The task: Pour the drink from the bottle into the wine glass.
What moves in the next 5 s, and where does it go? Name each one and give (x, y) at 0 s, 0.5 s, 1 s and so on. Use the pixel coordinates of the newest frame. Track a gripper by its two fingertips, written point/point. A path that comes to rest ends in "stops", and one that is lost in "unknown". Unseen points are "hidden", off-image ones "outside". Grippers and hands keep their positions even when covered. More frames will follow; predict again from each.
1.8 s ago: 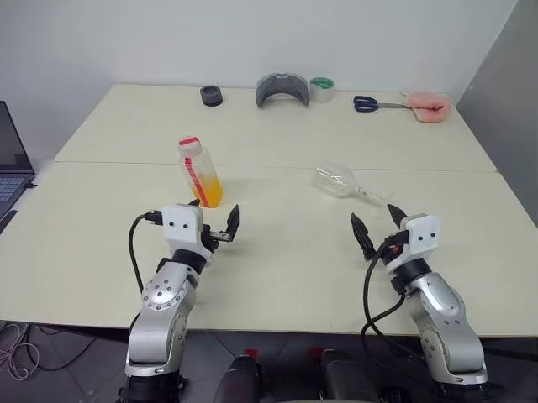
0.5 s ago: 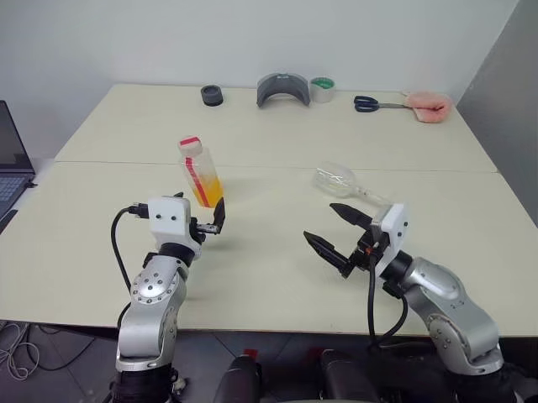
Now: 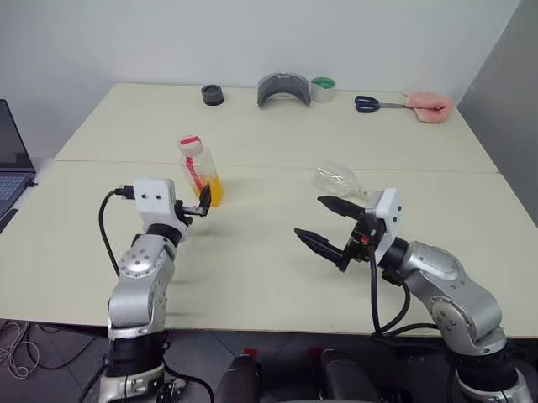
clear bottle of orange drink: (201, 175) (201, 175) (201, 175) (201, 175) (202, 175) (207, 176) (210, 175) (215, 178) (232, 180) (262, 191) (290, 207)
bottle cap with red stripe: (190, 145) (190, 145) (190, 145) (190, 145) (191, 145) (195, 147) (198, 146) (205, 148) (224, 151) (257, 161) (288, 177)
left gripper: (166, 181)/(208, 183) (171, 163)/(214, 165) (179, 151)/(221, 154) (182, 152)/(221, 155) (187, 152)/(217, 154) (192, 152)/(221, 156) (195, 151)/(224, 155) (203, 152)/(230, 157) (224, 155)/(249, 162) (265, 166)/(283, 177) (303, 188)/(312, 203)
right gripper: (294, 228)/(317, 197) (288, 222)/(312, 189) (286, 219)/(309, 186) (285, 219)/(309, 186) (285, 218)/(308, 186) (284, 219)/(307, 187) (282, 220)/(307, 187) (283, 217)/(308, 186) (285, 223)/(309, 189) (292, 222)/(315, 187) (298, 213)/(323, 178)

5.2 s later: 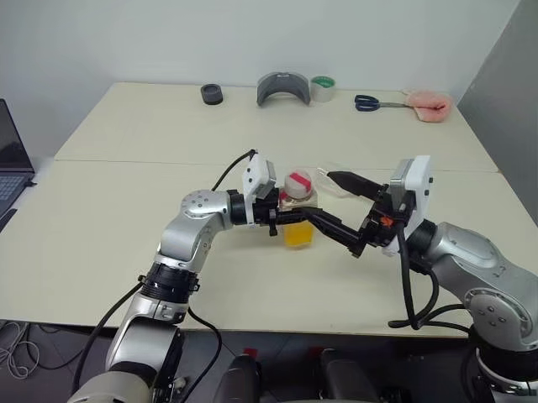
clear bottle of orange drink: (298, 213) (303, 225) (304, 224) (305, 224) (305, 221) (303, 218) (303, 216) (303, 214) (306, 213) (308, 210) (305, 206)
bottle cap with red stripe: (298, 184) (304, 198) (306, 197) (308, 197) (309, 197) (308, 193) (308, 191) (308, 188) (311, 187) (311, 184) (308, 180)
left gripper: (314, 198)/(319, 214) (323, 211)/(326, 228) (325, 211)/(328, 228) (325, 211)/(329, 228) (325, 209)/(328, 226) (323, 206)/(327, 222) (324, 203)/(327, 219) (324, 201)/(328, 217) (326, 200)/(330, 216) (326, 198)/(330, 213) (324, 193)/(328, 208)
right gripper: (300, 209)/(326, 173) (295, 202)/(321, 171) (287, 199)/(315, 171) (286, 202)/(305, 178) (288, 204)/(304, 180) (286, 197)/(314, 173) (286, 186)/(319, 161) (287, 182)/(310, 168) (290, 193)/(300, 174) (290, 197)/(310, 169) (282, 189)/(312, 164)

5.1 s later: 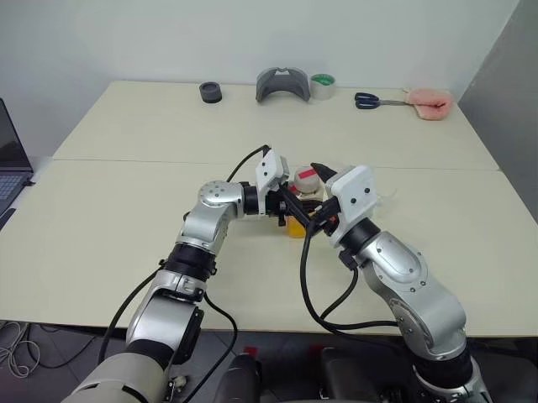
right gripper: (280, 186)/(311, 163) (302, 186)/(334, 165) (296, 180)/(327, 162) (291, 175)/(319, 160) (294, 188)/(309, 169) (296, 196)/(314, 161) (294, 190)/(321, 150) (292, 182)/(323, 147) (300, 184)/(330, 149) (312, 184)/(342, 149) (315, 184)/(344, 148)

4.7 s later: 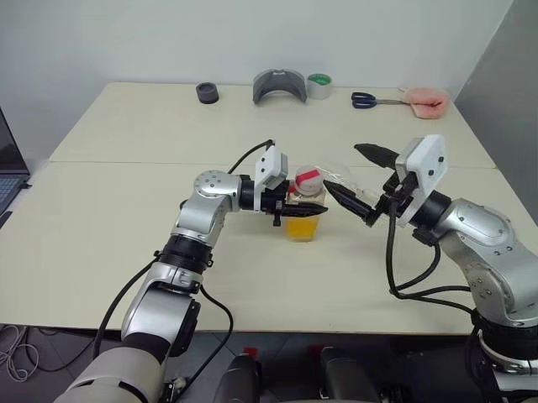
bottle cap with red stripe: (308, 179) (308, 179) (308, 179) (308, 179) (308, 178) (310, 178) (312, 179) (312, 179) (311, 177) (335, 162) (423, 239)
right gripper: (323, 180)/(354, 145) (309, 187)/(338, 149) (308, 185)/(336, 145) (306, 183)/(334, 145) (304, 180)/(331, 144) (301, 180)/(327, 146) (295, 186)/(317, 153) (294, 184)/(309, 160) (294, 181)/(305, 160) (319, 162)/(333, 145) (408, 232)/(426, 227)

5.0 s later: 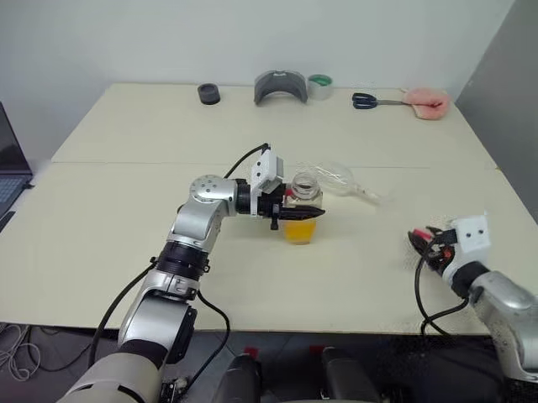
clear bottle of orange drink: (302, 209) (279, 191) (257, 173) (182, 168) (179, 166) (174, 167) (172, 168) (173, 168) (176, 168) stops
bottle cap with red stripe: (423, 239) (419, 244) (414, 249) (421, 250) stops
left gripper: (320, 196)/(325, 212) (291, 175)/(302, 188) (261, 154)/(278, 164) (167, 147)/(196, 149) (165, 145)/(193, 148) (160, 159)/(202, 163) (158, 172)/(200, 175) (158, 189)/(200, 192) (185, 202)/(222, 211) (234, 195)/(263, 215) (262, 190)/(287, 217)
right gripper: (408, 232)/(426, 227) (368, 221)/(390, 204) (328, 211)/(353, 181) (256, 201)/(279, 170) (241, 194)/(265, 162) (240, 195)/(264, 163) (245, 203)/(268, 171) (262, 209)/(285, 178) (299, 218)/(324, 189) (331, 217)/(355, 186) (349, 204)/(365, 177)

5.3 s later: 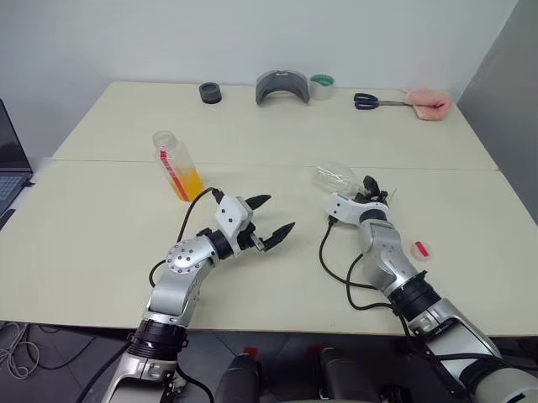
clear wine glass: (349, 184) (348, 178) (337, 149) (346, 166) (360, 186) (357, 194) (302, 165) (292, 170) stops
left gripper: (272, 196)/(295, 222) (272, 201)/(296, 227) (262, 217)/(282, 240) (269, 220)/(282, 243) (271, 224)/(285, 248) (265, 219)/(280, 243) (233, 187)/(259, 208) (209, 177)/(240, 197) (203, 176)/(236, 196) (202, 182)/(236, 201) (199, 191)/(233, 207)
right gripper: (362, 195)/(367, 175) (358, 186)/(361, 176) (335, 163)/(341, 160) (345, 181)/(351, 179) (355, 202)/(361, 199) (342, 206)/(349, 204) (290, 179)/(297, 177) (279, 187)/(294, 180) (282, 196)/(308, 179) (300, 206)/(326, 189) (311, 215)/(335, 196)

